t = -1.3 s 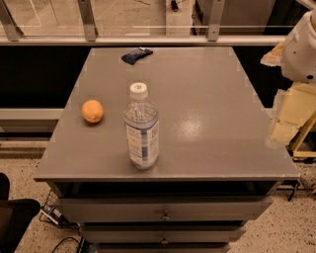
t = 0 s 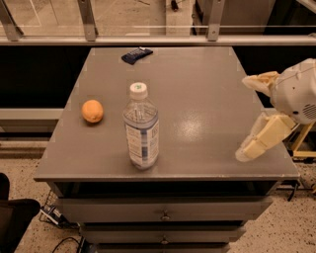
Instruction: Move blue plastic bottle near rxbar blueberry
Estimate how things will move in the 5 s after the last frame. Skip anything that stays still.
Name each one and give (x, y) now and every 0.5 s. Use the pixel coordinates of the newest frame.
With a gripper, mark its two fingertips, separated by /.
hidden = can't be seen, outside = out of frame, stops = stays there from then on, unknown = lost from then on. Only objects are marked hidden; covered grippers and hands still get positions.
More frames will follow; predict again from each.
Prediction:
clear plastic bottle with blue label: (142, 128) (142, 128) (142, 128) (142, 128) (142, 128) (141, 128) (141, 128) (140, 126) (140, 113) (144, 90) (148, 65)
robot gripper: (244, 81)/(239, 156) (214, 77)/(212, 152) (184, 74)/(184, 147) (166, 78)/(164, 152) (152, 83)/(146, 158) (142, 92)/(132, 145) (138, 101)/(126, 130) (137, 100)/(126, 125) (137, 87)/(126, 112) (142, 63)/(130, 88) (143, 41)/(133, 61)

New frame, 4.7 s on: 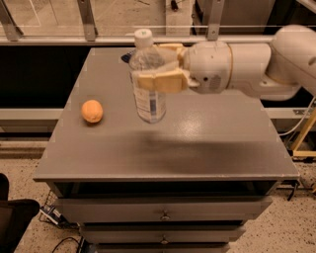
clear plastic bottle with blue label: (148, 78) (148, 59) (144, 40) (139, 22) (153, 11) (151, 12) (150, 19) (150, 28) (151, 35) (150, 36) (147, 37)
robot gripper: (145, 51)/(133, 76) (141, 36)/(132, 54) (138, 20)/(129, 32) (135, 5)/(125, 10) (148, 0)/(138, 0) (147, 0)/(137, 1) (147, 4)/(137, 9) (148, 11)/(137, 20) (149, 17)/(138, 28) (147, 18)/(137, 29) (144, 19)/(133, 31)

